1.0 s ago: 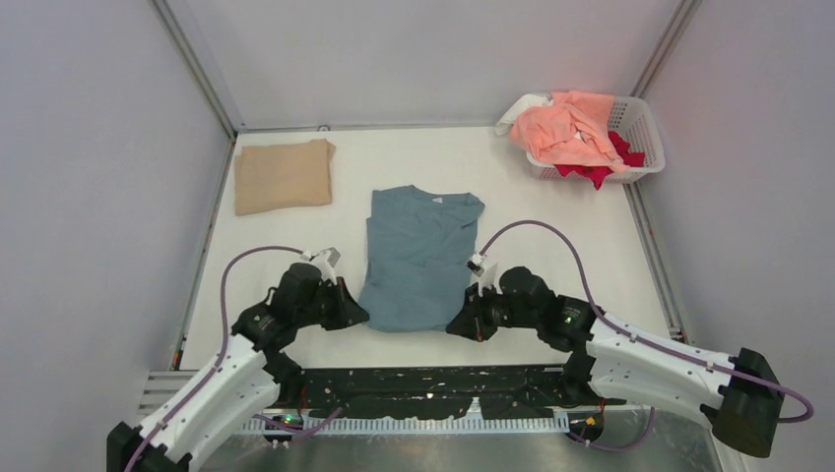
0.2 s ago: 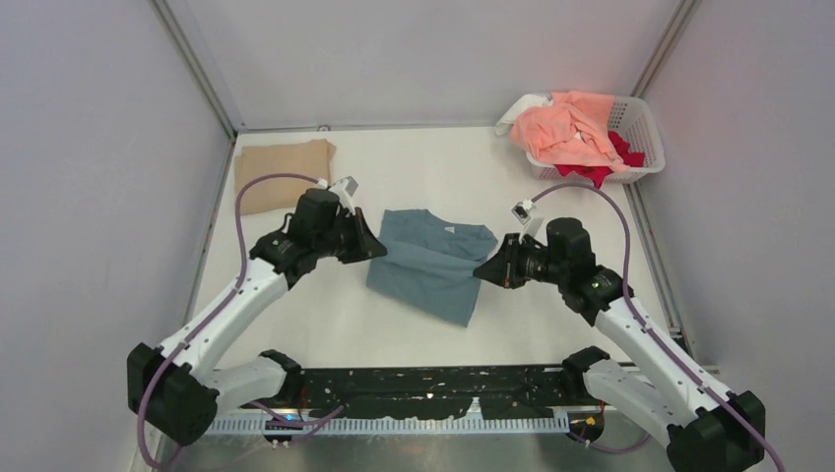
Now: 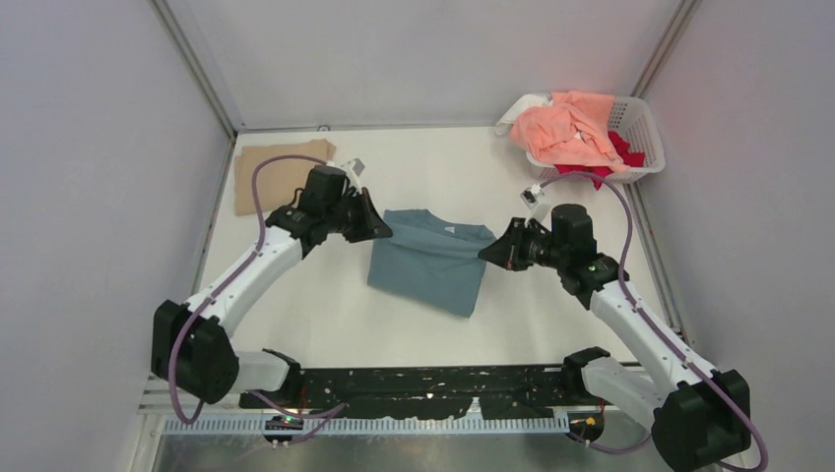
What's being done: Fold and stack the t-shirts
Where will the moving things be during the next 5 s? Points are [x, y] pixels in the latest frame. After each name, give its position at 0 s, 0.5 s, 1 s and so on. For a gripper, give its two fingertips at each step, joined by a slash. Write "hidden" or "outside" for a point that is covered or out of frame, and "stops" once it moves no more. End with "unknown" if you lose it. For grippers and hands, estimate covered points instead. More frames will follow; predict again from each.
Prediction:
blue-grey t-shirt: [427, 258] [429, 255] [431, 253] [433, 250] [430, 255] [428, 258] [428, 258] [428, 258] [416, 245] [376, 204] [337, 178]
robot's left gripper: [388, 232]/[389, 232] [405, 209]/[406, 209] [389, 212]/[412, 203] [409, 210]/[437, 199] [397, 267]/[424, 256] [360, 242]/[394, 234] [360, 254]/[392, 245] [376, 246]/[402, 240] [395, 240]/[397, 240] [356, 178]/[357, 178] [321, 148]/[322, 148]
robot's right gripper: [481, 254]/[482, 254] [486, 230]/[487, 230] [476, 215]/[494, 223] [457, 206]/[479, 213] [449, 218]/[471, 228] [458, 186]/[490, 186] [504, 211]/[538, 215] [507, 212]/[542, 217] [513, 214]/[548, 220] [523, 211]/[559, 217] [526, 213]/[563, 220]

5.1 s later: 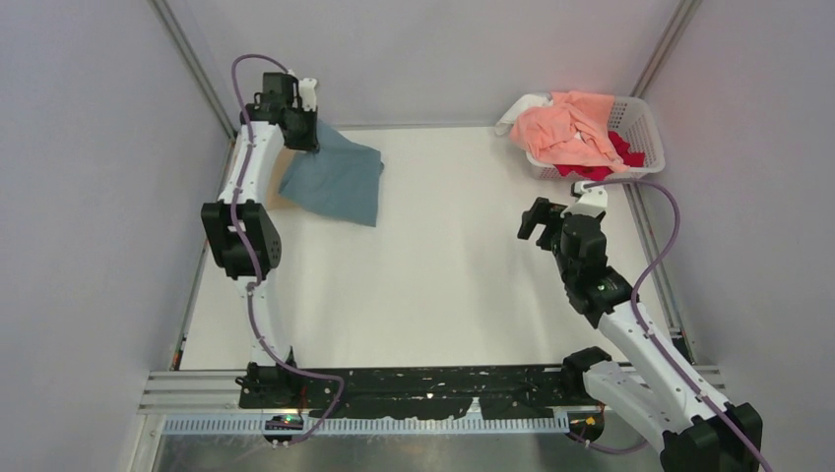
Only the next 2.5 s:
blue-grey t-shirt: [333, 177] [311, 163] [295, 154] [289, 164] stops
robot's left gripper: [316, 148]/[317, 148] [293, 132]/[294, 132] [270, 118]/[271, 118] [258, 137]/[259, 137] [221, 133]/[259, 131] [265, 164]/[303, 151]

